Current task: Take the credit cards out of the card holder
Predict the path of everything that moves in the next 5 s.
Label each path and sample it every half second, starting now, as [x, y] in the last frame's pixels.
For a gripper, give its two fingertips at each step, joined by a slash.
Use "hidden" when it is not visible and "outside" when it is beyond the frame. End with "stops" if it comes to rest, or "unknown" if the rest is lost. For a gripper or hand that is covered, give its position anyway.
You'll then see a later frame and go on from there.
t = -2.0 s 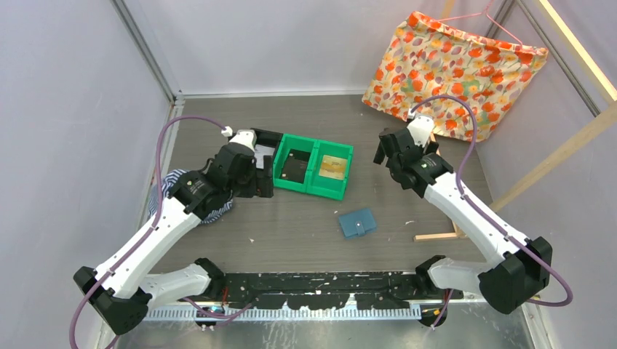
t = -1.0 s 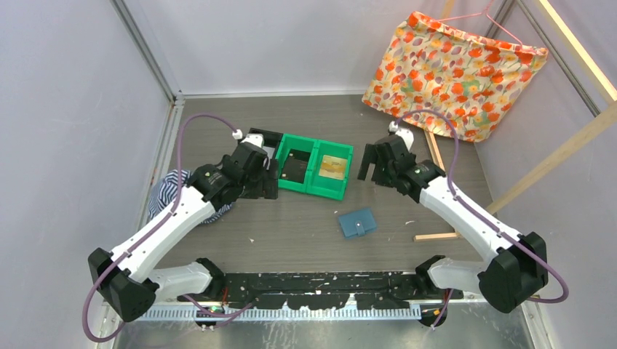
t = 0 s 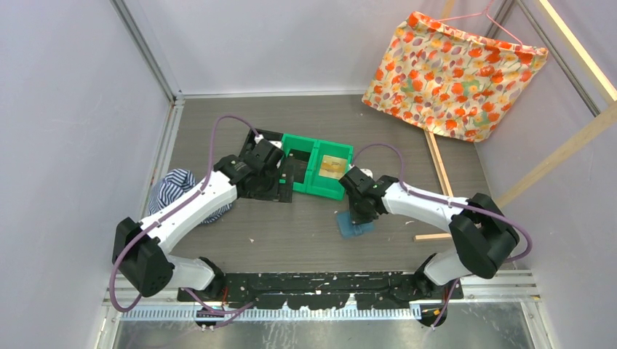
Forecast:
blue card holder: [355, 223] [353, 219] [354, 220] [354, 221] [354, 221] [354, 221] [346, 225] [330, 233] [330, 233] [333, 231] [335, 229]
robot's left gripper: [260, 196]/[289, 199] [270, 198]/[298, 200] [281, 203]/[308, 204] [289, 200]/[315, 200] [282, 195]/[309, 194] [280, 200]/[307, 199] [275, 198]/[302, 197] [258, 197]/[287, 195] [267, 222]/[290, 213] [293, 222]/[312, 212] [296, 232]/[313, 223]
robot's right gripper: [356, 223]/[357, 223] [353, 218]/[353, 218] [360, 243]/[369, 244] [354, 206]/[359, 207] [349, 248]/[353, 249] [347, 231]/[364, 231] [350, 242]/[351, 242] [302, 234]/[318, 229] [323, 237]/[341, 227] [329, 236]/[346, 226] [342, 222]/[345, 221]

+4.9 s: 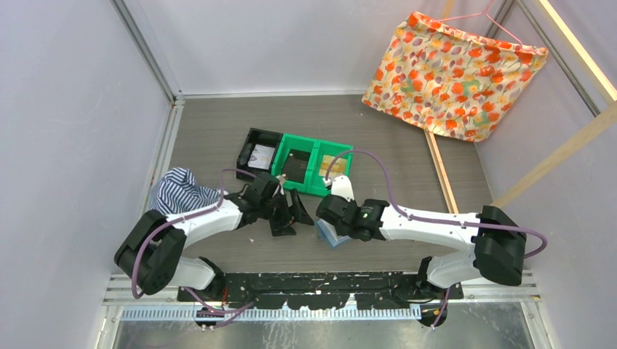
blue card holder: [334, 230] [346, 221] [355, 222] [357, 223] [356, 222] [355, 221] [346, 223] [330, 226] [323, 229] stops
robot's left gripper: [296, 232]/[313, 223] [296, 229]/[313, 220] [303, 225]/[322, 218] [318, 219]/[338, 218] [324, 219]/[330, 219] [332, 209]/[333, 209] [330, 214]/[330, 214] [302, 229]/[302, 229] [289, 236]/[290, 236] [289, 238]/[289, 238] [287, 233]/[291, 233]
robot's right gripper: [341, 222]/[345, 221] [360, 219]/[360, 219] [373, 228]/[380, 229] [373, 228]/[383, 230] [373, 228]/[385, 230] [364, 207]/[386, 212] [355, 208]/[375, 213] [345, 217]/[361, 222] [334, 223]/[347, 228] [328, 226]/[331, 227] [316, 227]/[317, 227]

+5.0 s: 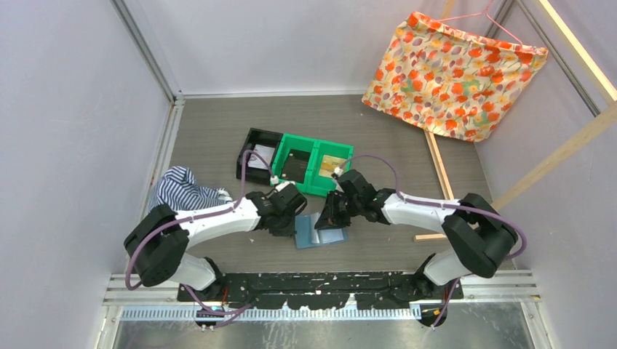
robot's left gripper: [287, 233]/[291, 233] [283, 220]/[293, 219] [309, 218]/[317, 217] [310, 224]/[317, 223] [297, 230]/[304, 229] [298, 229]/[305, 229] [298, 229]/[304, 229] [298, 229]/[304, 229] [298, 223]/[305, 222] [302, 230]/[309, 229] [301, 229]/[308, 228]
robot's right gripper: [316, 227]/[318, 227] [310, 228]/[319, 230] [335, 211]/[342, 213] [338, 221]/[342, 222] [333, 224]/[338, 225] [330, 227]/[333, 228] [320, 225]/[326, 226] [319, 225]/[328, 227] [318, 229]/[328, 231] [328, 222]/[344, 224] [330, 227]/[336, 228]

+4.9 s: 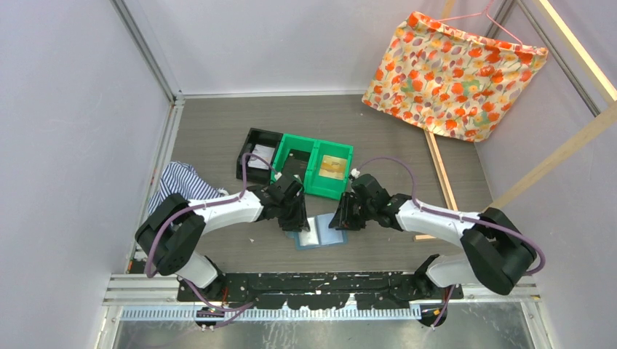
robot's left gripper: [301, 229]/[308, 228] [302, 229]/[308, 228] [302, 229]/[308, 228] [300, 229]/[307, 228] [278, 213]/[285, 212] [294, 212]/[300, 212] [302, 227]/[308, 227] [304, 227]/[309, 226] [304, 227]/[309, 227] [298, 228]/[304, 228] [287, 221]/[293, 221]
robot's right gripper: [330, 226]/[335, 227] [331, 227]/[338, 229] [328, 230]/[335, 231] [320, 227]/[326, 228] [304, 227]/[310, 228] [315, 216]/[322, 218] [332, 222]/[340, 225] [328, 226]/[336, 229] [328, 225]/[335, 227] [320, 226]/[328, 228] [309, 227]/[317, 229]

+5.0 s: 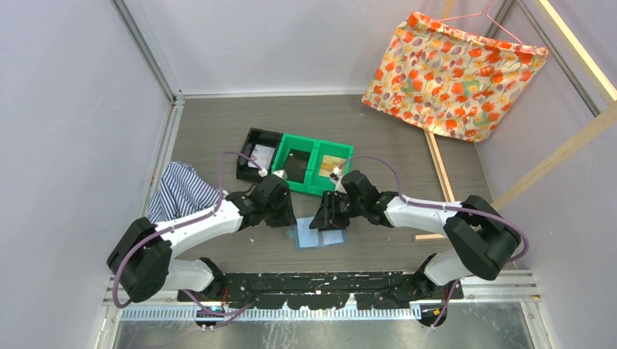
robot's left gripper: [290, 222]/[295, 221] [286, 214]/[293, 212] [299, 229]/[307, 226] [296, 233]/[303, 231] [300, 232]/[302, 232] [302, 232]/[302, 232] [303, 232]/[304, 232] [304, 232]/[304, 231] [303, 231]/[303, 231] [303, 230]/[303, 230] [295, 226]/[303, 223]
robot's right gripper: [310, 227]/[318, 229] [312, 221]/[321, 223] [316, 222]/[321, 225] [316, 226]/[322, 229] [317, 227]/[323, 230] [318, 227]/[322, 229] [318, 228]/[319, 229] [320, 228]/[320, 228] stops

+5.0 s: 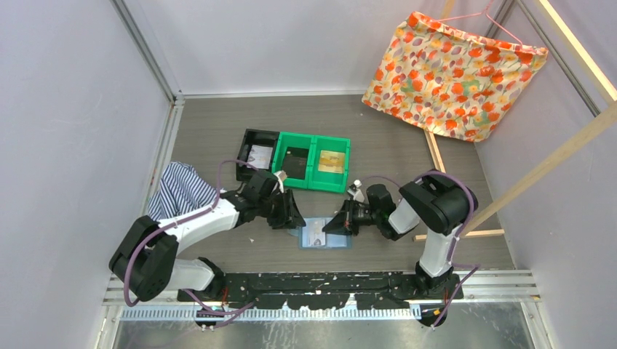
robot's right gripper: [323, 230]/[323, 230] [321, 226]/[321, 226] [321, 225]/[321, 225] [321, 224]/[321, 224] [321, 225]/[321, 225] [321, 225]/[321, 225] [322, 227]/[322, 227] [327, 231]/[327, 231] [333, 233]/[333, 233] [331, 226]/[331, 226] [324, 216]/[324, 216]

